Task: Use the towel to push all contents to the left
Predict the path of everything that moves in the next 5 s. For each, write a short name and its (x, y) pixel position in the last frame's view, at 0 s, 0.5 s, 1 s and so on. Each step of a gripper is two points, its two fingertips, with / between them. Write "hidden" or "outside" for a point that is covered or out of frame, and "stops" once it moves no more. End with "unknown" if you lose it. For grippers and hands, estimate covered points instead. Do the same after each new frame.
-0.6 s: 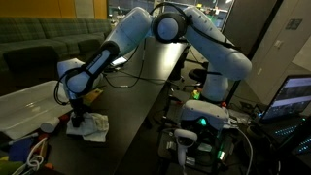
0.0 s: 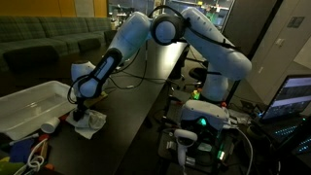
white towel: (87, 122) (87, 121) (86, 120) (81, 125) (75, 131) (67, 141) (57, 153) (46, 161) (41, 161) (45, 149) (53, 140)
white cup: (50, 125) (50, 125) (50, 125) (47, 128) (44, 131) (35, 138) (20, 149) (5, 157) (1, 158) stops
marker pen: (23, 139) (23, 139) (23, 139) (23, 139) (22, 139) (20, 140) (18, 140) (14, 142) stops
blue block: (20, 151) (20, 151) (20, 151) (20, 151) (20, 151) (15, 152) (9, 153) hidden hidden hidden hidden
coiled white cable: (34, 159) (34, 159) (34, 159) (34, 159) (34, 159) (34, 161) (29, 166) (19, 171) (11, 173) stops
round red piece: (63, 118) (63, 118) (63, 118) hidden hidden hidden hidden hidden hidden hidden (20, 152)
wooden block: (43, 150) (43, 150) (43, 150) (43, 150) (44, 150) (42, 154) (38, 159) hidden hidden hidden hidden
orange-red toy: (43, 138) (43, 138) (43, 138) (40, 141) (37, 144) (33, 151) (30, 157) hidden hidden hidden hidden
gripper: (86, 118)/(86, 118) (86, 115)/(86, 115) (86, 113)/(86, 113) (81, 118)/(81, 118) (74, 123)/(74, 123) (64, 131)/(64, 131) (52, 144)/(52, 144) (38, 157)/(38, 158) (34, 160)/(34, 160) (47, 136)/(47, 136) (55, 129)/(54, 129)

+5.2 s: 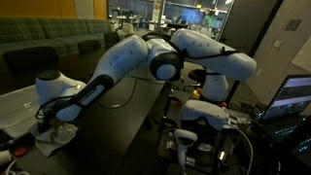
white towel: (54, 138) (51, 142) (45, 152) (48, 140) (57, 121) (63, 100) (60, 86) (58, 87) (56, 90) (51, 95) (50, 96)
round red piece: (20, 152) (20, 152) (15, 156) stops
gripper: (56, 127)/(56, 127) (53, 131)/(52, 131) (43, 141)/(43, 142) (43, 133)/(43, 133) (53, 116)/(53, 116) (58, 95)/(58, 95) (56, 80)/(56, 80) (50, 79)/(50, 80) (52, 82)/(48, 84) (59, 76)/(48, 81) (72, 58)/(60, 64)

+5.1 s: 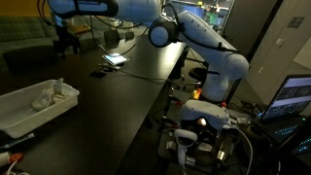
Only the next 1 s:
gripper: (76, 53)/(65, 58) (86, 42)/(75, 45) (89, 47)/(76, 49)

